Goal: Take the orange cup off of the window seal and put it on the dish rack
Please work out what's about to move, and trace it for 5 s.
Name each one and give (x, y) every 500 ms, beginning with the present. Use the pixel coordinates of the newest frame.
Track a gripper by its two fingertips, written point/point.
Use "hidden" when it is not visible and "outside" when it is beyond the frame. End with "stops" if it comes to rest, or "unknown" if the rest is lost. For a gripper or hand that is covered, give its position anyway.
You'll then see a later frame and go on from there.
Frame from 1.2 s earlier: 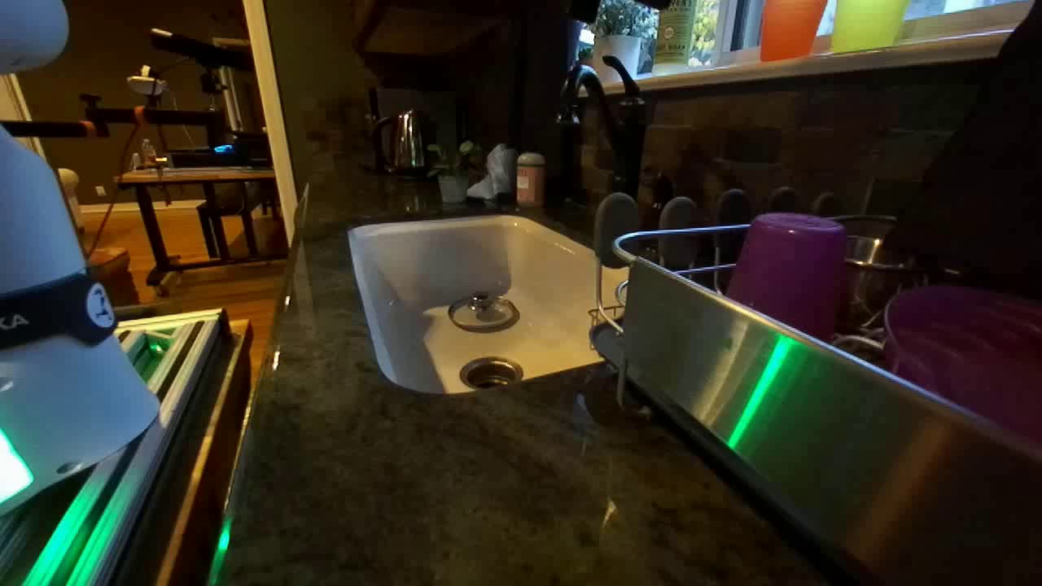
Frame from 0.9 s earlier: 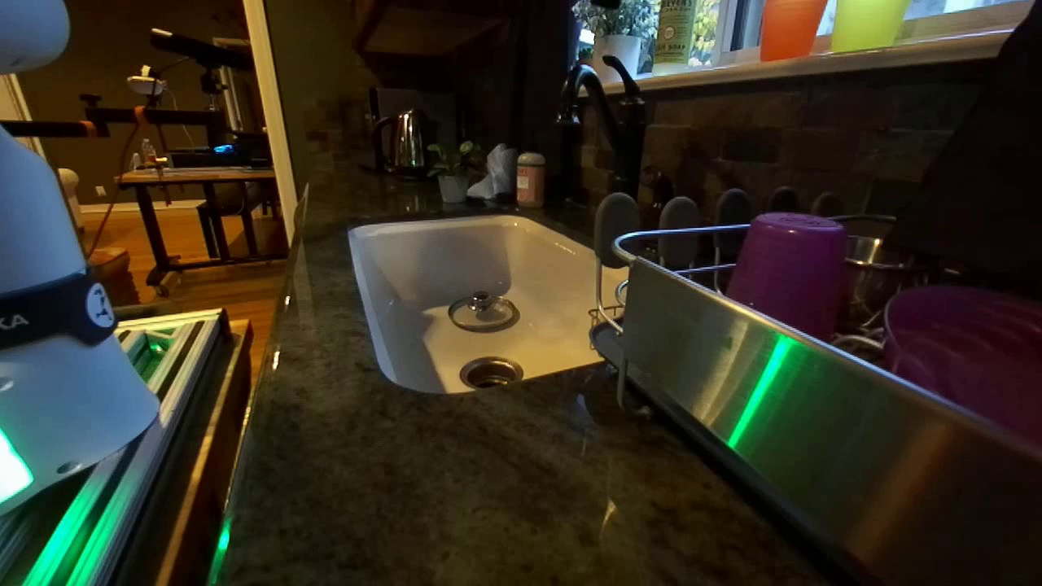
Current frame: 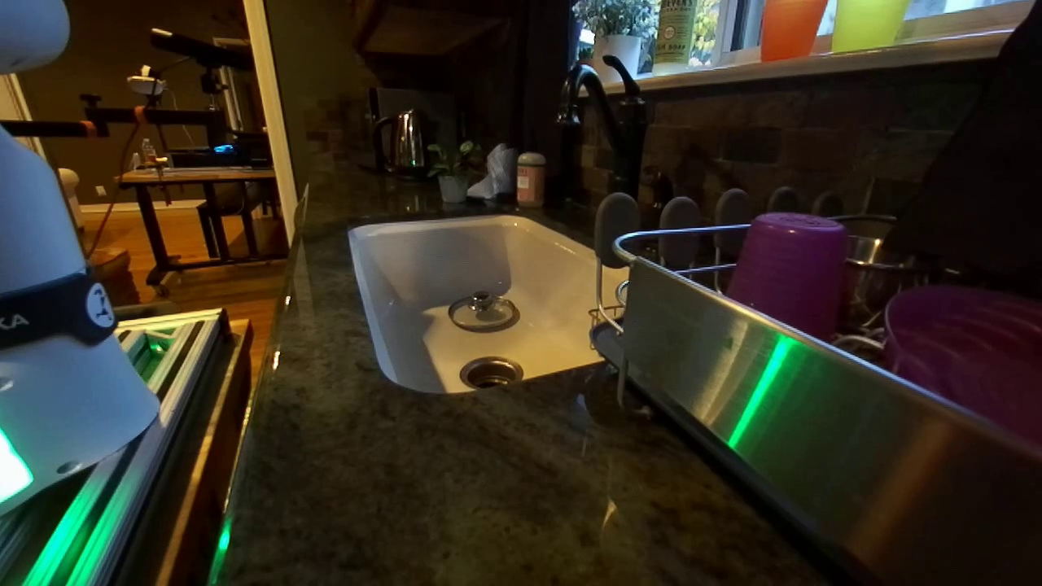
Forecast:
orange cup: (793, 18) (793, 18) (793, 18) (793, 18) (793, 18) (793, 18) (793, 18) (799, 17) (787, 10) (749, 1) (730, 0)

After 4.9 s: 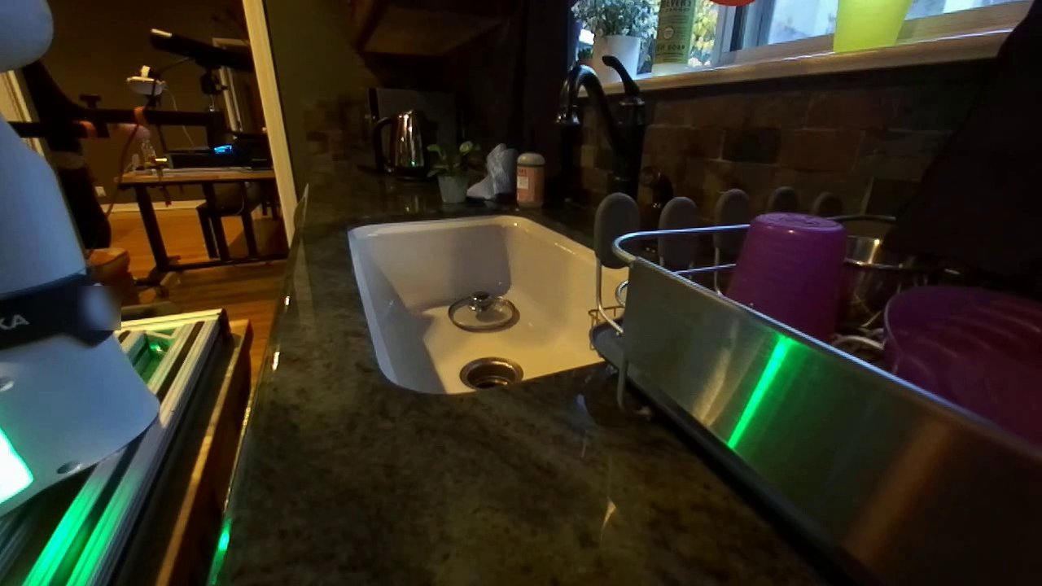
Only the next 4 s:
orange cup: (731, 0) (727, 0) (725, 2) (715, 36) (721, 109) (745, 159) (737, 205) (725, 238) (712, 270)
black robot gripper: outside outside outside outside (677, 79)/(693, 77) (689, 132)/(708, 129) (683, 162)/(710, 161) (669, 149)/(720, 147) (655, 136)/(729, 134)

